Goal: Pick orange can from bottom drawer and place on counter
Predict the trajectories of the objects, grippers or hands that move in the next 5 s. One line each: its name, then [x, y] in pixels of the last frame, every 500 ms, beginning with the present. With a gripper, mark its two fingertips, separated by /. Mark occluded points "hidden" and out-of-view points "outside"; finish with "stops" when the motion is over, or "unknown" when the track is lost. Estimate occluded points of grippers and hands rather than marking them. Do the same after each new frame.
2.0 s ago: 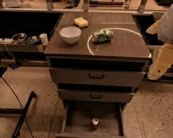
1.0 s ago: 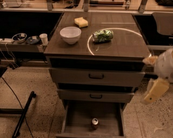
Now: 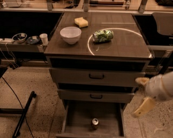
robot gripper: [136, 80]/[133, 115] [128, 95]/[124, 127] [124, 100]/[119, 130] [118, 99]/[113, 128] [110, 101]/[104, 129] [108, 104]/[102, 131] [106, 108]/[101, 134] [105, 112]/[98, 136] [102, 113]/[96, 136] [99, 115]/[92, 131] [96, 118]/[92, 126]

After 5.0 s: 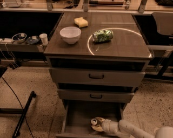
orange can: [94, 124] [95, 123] [96, 121] [109, 108] [113, 104] [113, 104] [114, 104] [112, 91] [114, 68] [114, 68] [116, 56]
robot gripper: [96, 118]/[92, 126] [97, 117]/[92, 125] [98, 116]/[94, 123] [112, 102]/[108, 110] [115, 97]/[111, 106] [114, 96]/[111, 108] [113, 97]/[112, 111] [111, 83]/[111, 99] [112, 56]/[113, 76] [112, 56]/[112, 76] [116, 44]/[114, 63]

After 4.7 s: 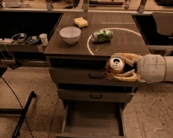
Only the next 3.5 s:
orange can: [114, 68] [117, 50] [126, 39] [135, 32] [137, 34] [136, 38] [134, 39] [132, 40]
robot gripper: [112, 56]/[112, 76] [118, 38]/[114, 57] [128, 27]/[122, 43] [138, 23]/[131, 34] [139, 25]/[133, 34] [138, 29]/[132, 38] [136, 31]/[130, 39] [134, 31]/[128, 40]

